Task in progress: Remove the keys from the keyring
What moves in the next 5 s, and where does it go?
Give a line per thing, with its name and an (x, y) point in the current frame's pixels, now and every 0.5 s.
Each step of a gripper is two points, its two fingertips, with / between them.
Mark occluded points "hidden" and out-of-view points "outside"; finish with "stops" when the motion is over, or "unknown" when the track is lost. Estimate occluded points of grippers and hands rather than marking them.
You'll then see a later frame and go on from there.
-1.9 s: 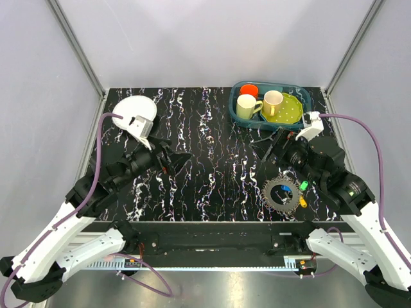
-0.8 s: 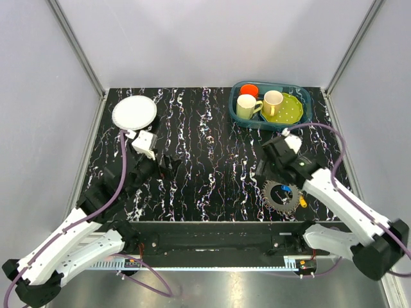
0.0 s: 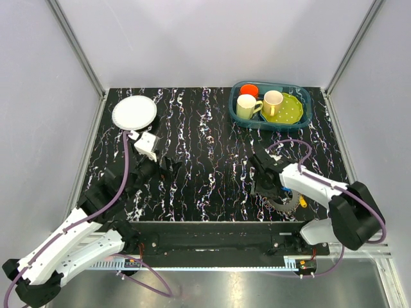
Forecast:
large metal keyring disc with wire loops: (281, 194) (280, 193) (279, 192) (279, 192) (273, 186) (244, 178) (220, 168) (214, 168) (212, 169) (207, 168) (205, 162)
key with yellow tag: (302, 201) (301, 202) (301, 202) (301, 202) (299, 196) (266, 184) (234, 179) (228, 178) (221, 186) (212, 191) (210, 186)
key with green tag: hidden hidden (302, 187) (302, 187) (296, 184) (262, 175) (234, 171) (227, 170) (223, 177) (215, 185) (212, 183)
key with blue tag: (286, 189) (285, 188) (285, 187) (285, 187) (278, 184) (246, 179) (225, 169) (220, 170) (217, 179) (215, 184) (215, 180)
left gripper: (182, 162)/(180, 165) (182, 162)/(180, 164) (182, 162)/(180, 164) (182, 162)/(180, 164) (182, 163)/(180, 165) (198, 175)/(195, 181) (216, 182)/(209, 195) (217, 176)/(215, 186) (213, 173)/(211, 179) (208, 172)/(206, 175) (205, 167)/(204, 169)
right gripper: (252, 194)/(271, 196) (250, 192)/(268, 193) (249, 185)/(268, 186) (251, 185)/(269, 185) (251, 184)/(264, 185) (229, 169)/(233, 171) (218, 159)/(219, 162) (213, 155)/(214, 158) (216, 151)/(218, 155) (227, 162)/(230, 166) (232, 170)/(229, 177)

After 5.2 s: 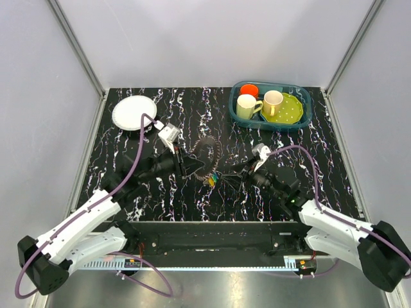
large metal keyring disc with wire loops: (206, 158) (209, 154) (210, 153) (210, 153) (209, 153) (208, 153) (206, 154) (203, 157) (208, 169) (219, 178) (215, 185)
key with yellow tag: (211, 182) (215, 181) (211, 182) (211, 181) (212, 181) (210, 181) (210, 181) (212, 180) (222, 182) hidden hidden
key with green tag: (215, 178) (216, 178) (214, 179) (214, 179) (215, 178) (213, 178) (214, 180) hidden (227, 180) hidden hidden
left gripper: (205, 164)/(204, 166) (206, 160)/(206, 162) (207, 160)/(206, 162) (207, 160)/(206, 162) (206, 160)/(205, 162) (204, 161)/(203, 163) (202, 162)/(201, 164) (196, 165)/(196, 167) (191, 172)/(190, 176) (194, 176)/(192, 182) (206, 177)/(204, 186)
right gripper: (229, 168)/(222, 176) (224, 164)/(219, 178) (224, 166)/(216, 179) (224, 162)/(217, 174) (222, 163)/(217, 176) (221, 164)/(216, 174) (219, 166)/(216, 171) (219, 165)/(218, 168) (224, 170)/(224, 173) stops

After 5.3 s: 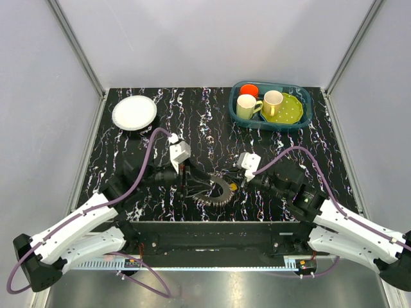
large metal keyring disc with wire loops: (213, 189) (213, 183) (215, 181) (215, 179) (214, 182) (215, 185) (216, 185) (212, 184) (215, 183) (217, 184) (217, 186)
left gripper: (213, 177)/(211, 189) (215, 171)/(214, 183) (216, 165)/(215, 175) (217, 163)/(216, 170) (217, 166)/(217, 170) (217, 168)/(217, 171) (219, 166)/(218, 169) (218, 163)/(218, 165) (217, 165)/(217, 167) (216, 167)/(215, 170) (216, 170)/(216, 172)

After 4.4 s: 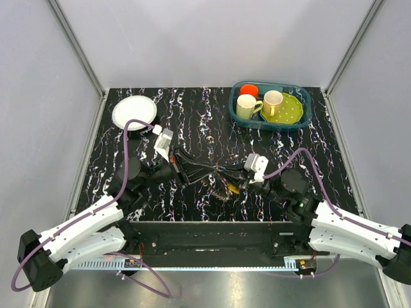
key with yellow tag: (233, 188) (234, 190) (235, 191) (235, 189) (235, 190) (234, 188) (233, 188) (235, 187) (236, 186) (237, 196) (223, 204)
left gripper: (216, 167)/(215, 169) (216, 169)/(216, 172) (216, 172)/(215, 174) (216, 173)/(215, 175) (216, 171)/(215, 173) (215, 169)/(215, 172) (215, 169)/(215, 172) (216, 168)/(216, 173) (217, 171)/(216, 174) (221, 174)/(221, 177) (215, 161)/(216, 166)
right gripper: (218, 167)/(218, 169) (218, 169)/(218, 171) (219, 170)/(219, 173) (219, 169)/(219, 173) (218, 169)/(218, 172) (218, 167)/(218, 170) (217, 165)/(217, 168) (215, 163)/(215, 166) (218, 163)/(218, 166) (224, 174)/(224, 177) (224, 172)/(224, 175)

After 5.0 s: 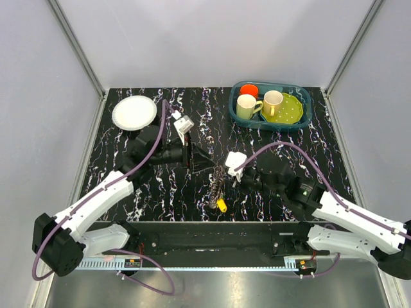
large metal keyring disc with wire loops: (217, 187) (215, 189) (215, 193) (211, 201) (210, 195) (208, 189) (205, 188) (204, 194) (202, 195) (198, 195) (199, 197)
key with yellow tag: (222, 205) (213, 207) (194, 195) hidden (191, 183) (186, 188) (181, 189) (179, 182) (177, 181) (178, 180) (181, 176)
key with green tag: hidden (214, 201) (201, 197) hidden (198, 194) (194, 193) (190, 192) (188, 192) (185, 191) (183, 186) hidden
left gripper: (214, 160)/(215, 165) (203, 167)/(204, 171) (198, 172)/(199, 176) (192, 174)/(195, 183) (194, 177)/(197, 189) (190, 176)/(192, 188) (186, 174)/(188, 186) (187, 175)/(190, 188) (186, 173)/(188, 188) (185, 172)/(187, 188) (190, 177)/(190, 184)
right gripper: (223, 172)/(223, 175) (220, 177)/(221, 180) (214, 181)/(217, 183) (210, 181)/(213, 183) (207, 180)/(209, 182) (201, 181)/(203, 183) (196, 183)/(198, 185) (192, 184)/(194, 186) (190, 185)/(191, 187) stops

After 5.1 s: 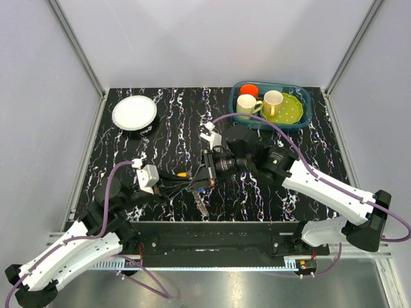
large metal keyring disc with wire loops: (199, 198) (203, 197) (208, 196) (209, 200) (209, 202) (208, 205) (205, 207) (202, 208) (202, 207) (203, 207) (205, 206)
key with yellow tag: (182, 175) hidden hidden hidden hidden hidden (199, 185) (202, 184) (202, 183) (196, 184) (193, 185)
key with green tag: hidden hidden (188, 193) (190, 195) (193, 195) (196, 195) hidden hidden hidden hidden (195, 200)
key with blue tag: (202, 190) (204, 188) (206, 186) (208, 188) (209, 190) (209, 193) (209, 197) stops
left gripper: (191, 179)/(191, 182) (195, 181)/(195, 183) (198, 182)/(198, 184) (201, 184)/(201, 186) (203, 186)/(203, 188) (204, 188)/(204, 190) (202, 193)/(202, 195) stops
right gripper: (187, 187)/(189, 189) (192, 183)/(194, 185) (198, 179)/(199, 181) (209, 175)/(211, 178) (211, 181)/(212, 184) (210, 186)/(211, 190) (210, 185)/(209, 194) (208, 189)/(208, 194) stops

